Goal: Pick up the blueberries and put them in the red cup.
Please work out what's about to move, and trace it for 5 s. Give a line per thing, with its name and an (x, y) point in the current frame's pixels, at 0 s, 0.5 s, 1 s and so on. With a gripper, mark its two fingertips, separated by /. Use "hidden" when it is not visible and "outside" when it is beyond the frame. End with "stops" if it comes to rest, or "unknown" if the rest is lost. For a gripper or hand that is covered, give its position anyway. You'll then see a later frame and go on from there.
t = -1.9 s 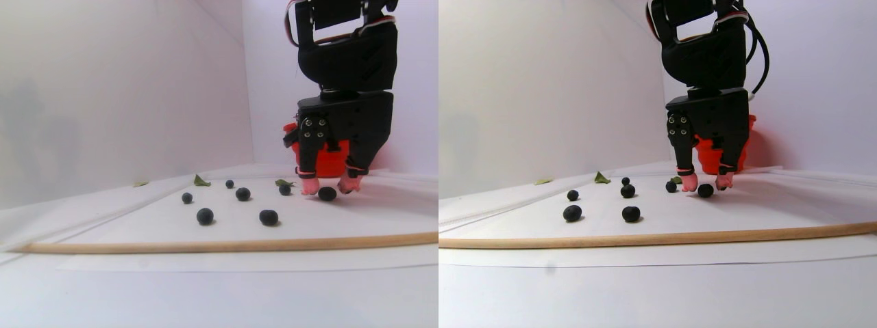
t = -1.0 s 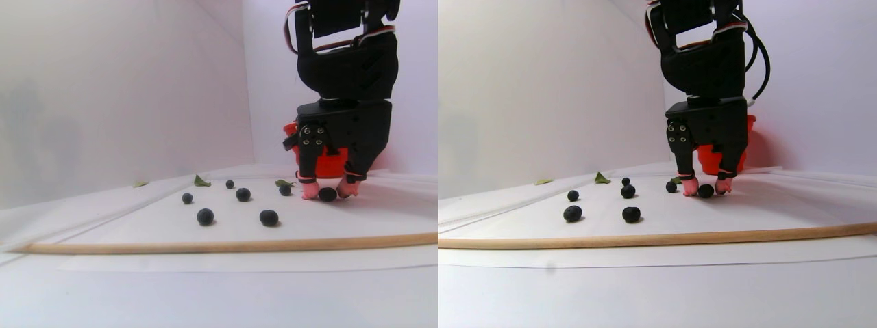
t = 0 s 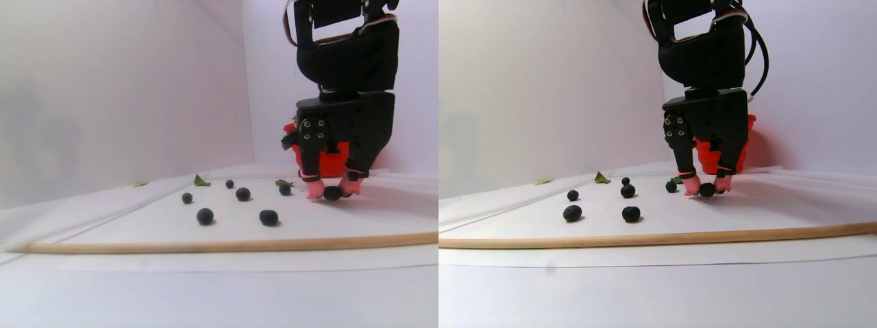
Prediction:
blueberry: (332, 193) (328, 169) (326, 149) (325, 133) (323, 122) (320, 110) hidden hidden hidden hidden hidden
black gripper with pink tips: (318, 194)/(347, 190) (313, 170)/(343, 165) (312, 151)/(340, 146) (312, 136)/(338, 131) (311, 125)/(335, 119) (309, 114)/(332, 107) (307, 109)/(330, 102) (306, 108)/(329, 101) (305, 107)/(328, 100) (302, 108)/(325, 101) (289, 100)/(312, 94)

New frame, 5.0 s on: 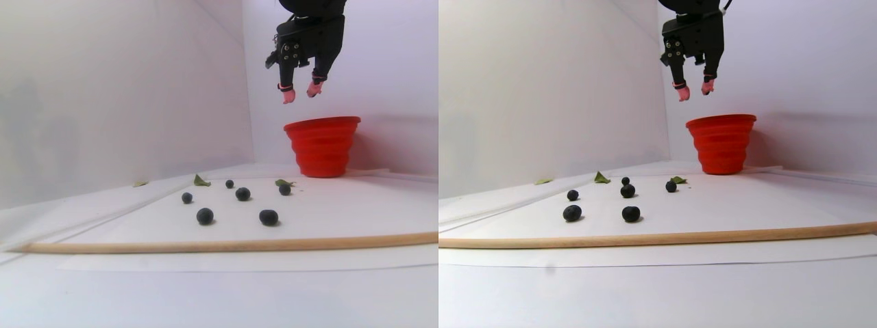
black gripper with pink tips: (289, 100)/(312, 94) (278, 116)/(303, 109) (273, 126)/(299, 120) (270, 134)/(296, 129) (269, 137)/(293, 133) (269, 157)/(296, 153) (266, 178)/(293, 174) (267, 178)/(295, 174) (270, 183)/(297, 179) (273, 189)/(299, 184) (275, 189)/(299, 186)

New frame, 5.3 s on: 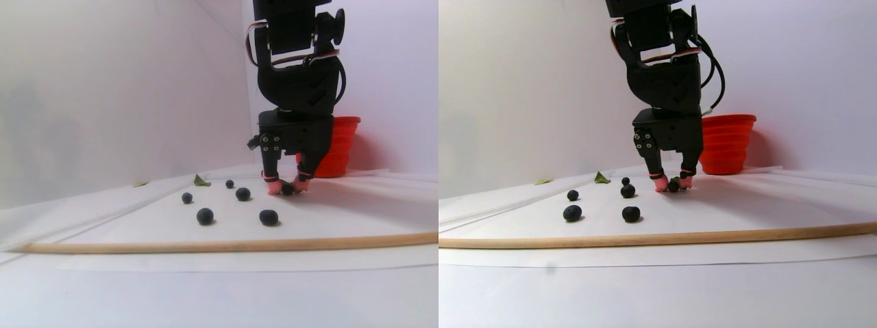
blueberry: (288, 189) (291, 181) (293, 174) (297, 163) (302, 150) (307, 137) (306, 112) (315, 96) (315, 105) hidden hidden
black gripper with pink tips: (277, 190)/(299, 187) (280, 183)/(302, 180) (282, 176)/(306, 172) (286, 166)/(309, 161) (291, 153)/(314, 148) (296, 139)/(318, 134) (296, 115)/(317, 108) (304, 100)/(325, 93) (304, 109)/(325, 102) (303, 109)/(326, 102) (295, 111)/(319, 104)

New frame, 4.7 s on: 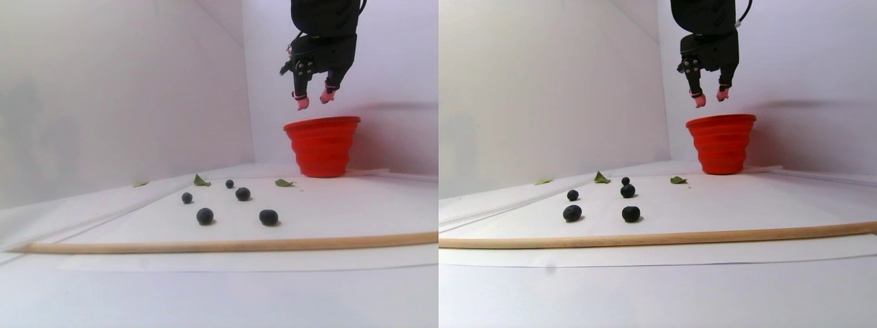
black gripper with pink tips: (303, 108)/(326, 101) (290, 113)/(314, 106) (278, 117)/(302, 111) (264, 125)/(289, 120) (249, 126)/(274, 122) (235, 139)/(264, 134) (232, 137)/(260, 133) (229, 150)/(258, 146) (227, 167)/(257, 162) (226, 184)/(256, 179) (226, 189)/(256, 185)

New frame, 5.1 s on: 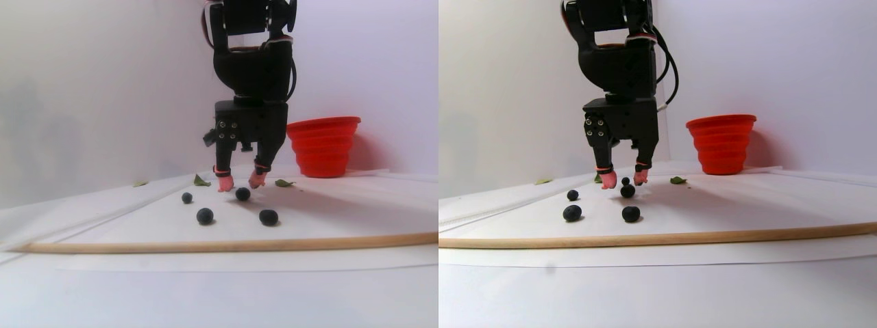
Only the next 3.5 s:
blueberry: (243, 194) (244, 194) (245, 194) (251, 183) (257, 171) (263, 160) (268, 148) (271, 141)
black gripper with pink tips: (226, 190)/(256, 186) (229, 193)/(258, 189) (232, 197)/(259, 193) (238, 185)/(265, 181) (245, 174)/(271, 169) (252, 163)/(277, 157) (257, 152)/(281, 145) (260, 145)/(284, 138)

